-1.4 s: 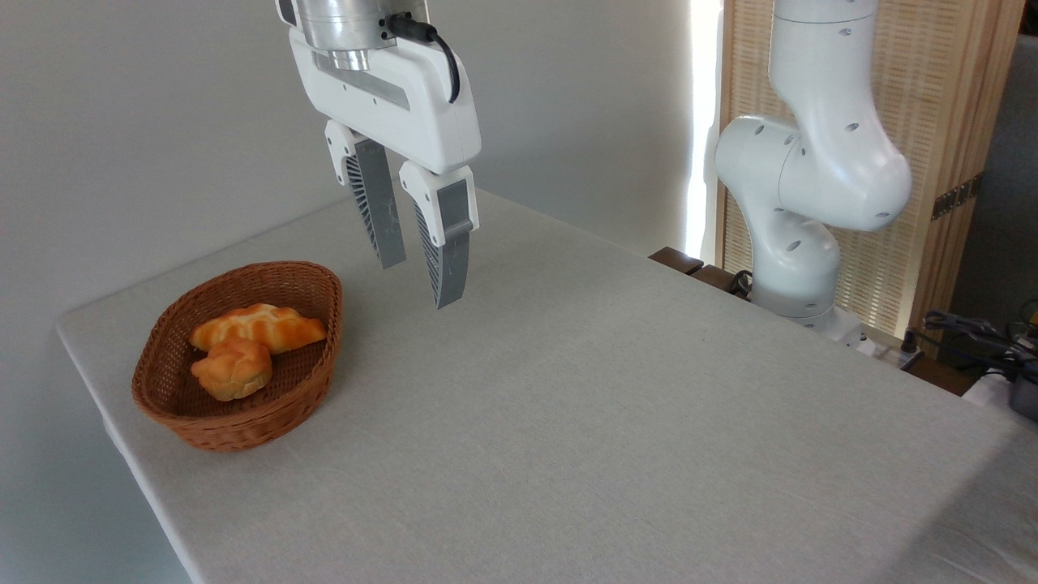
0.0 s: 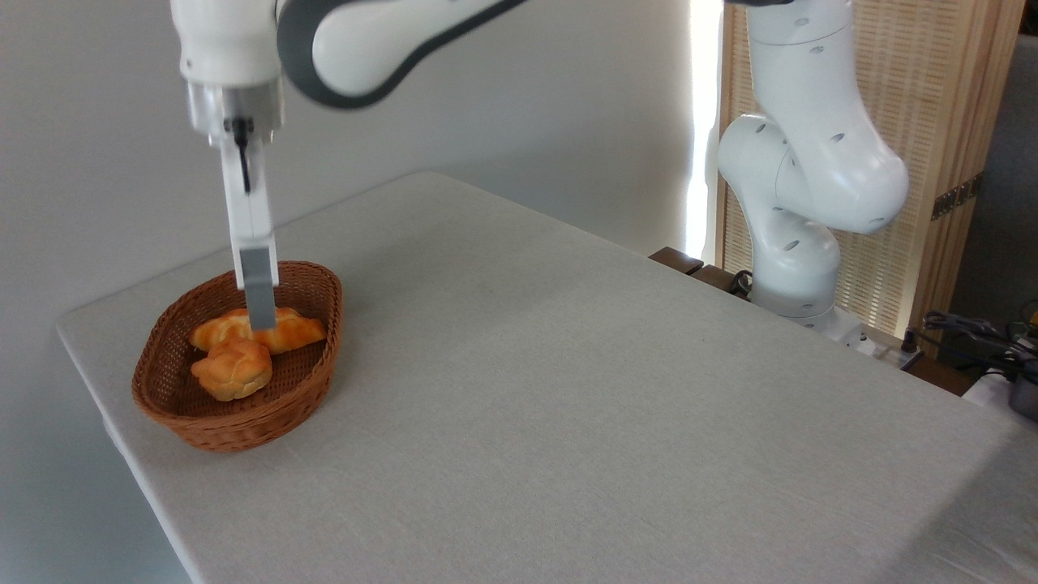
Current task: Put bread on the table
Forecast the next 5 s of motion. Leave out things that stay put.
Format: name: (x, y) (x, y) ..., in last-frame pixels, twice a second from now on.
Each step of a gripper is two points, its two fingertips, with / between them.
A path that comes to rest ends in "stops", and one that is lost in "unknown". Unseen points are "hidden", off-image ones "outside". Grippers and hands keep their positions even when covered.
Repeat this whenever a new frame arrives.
round bread roll: (232, 368) (232, 368) (230, 371) (228, 373) (239, 366) (314, 369) (388, 372) (429, 388) (436, 397) stops
robot gripper: (263, 329)/(253, 287) (251, 364)/(246, 319) (238, 394)/(238, 349) (236, 386)/(236, 359) (246, 372)/(246, 351) (319, 376)/(319, 351) (391, 380)/(392, 352) (415, 384)/(418, 340) (407, 358)/(390, 309) (409, 337)/(373, 293) (418, 333)/(374, 293)

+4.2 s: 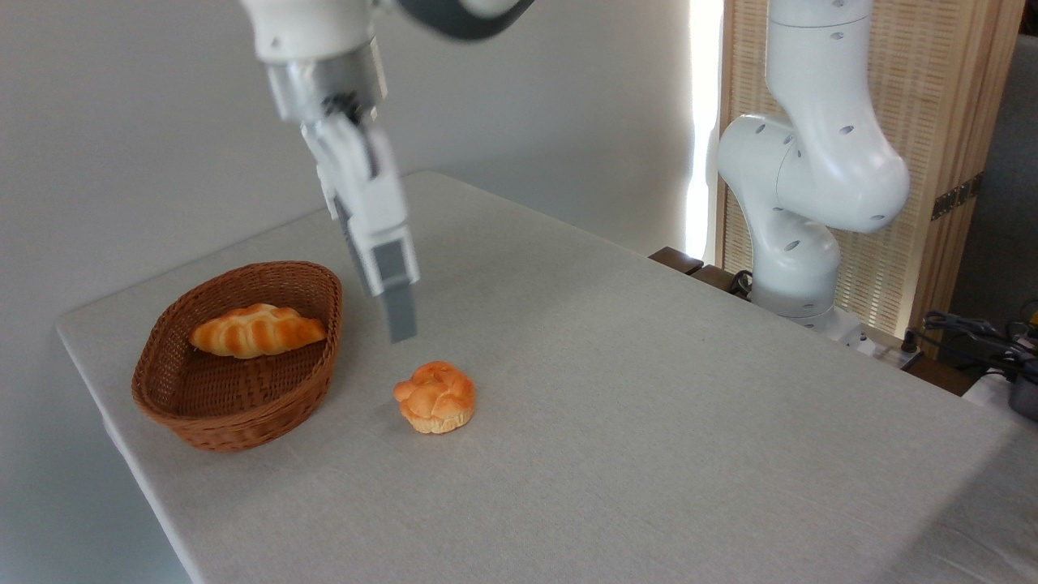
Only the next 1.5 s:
robot gripper: (404, 339)/(373, 294) (413, 336)/(374, 293) (421, 332)/(374, 292) (428, 329)/(375, 292)

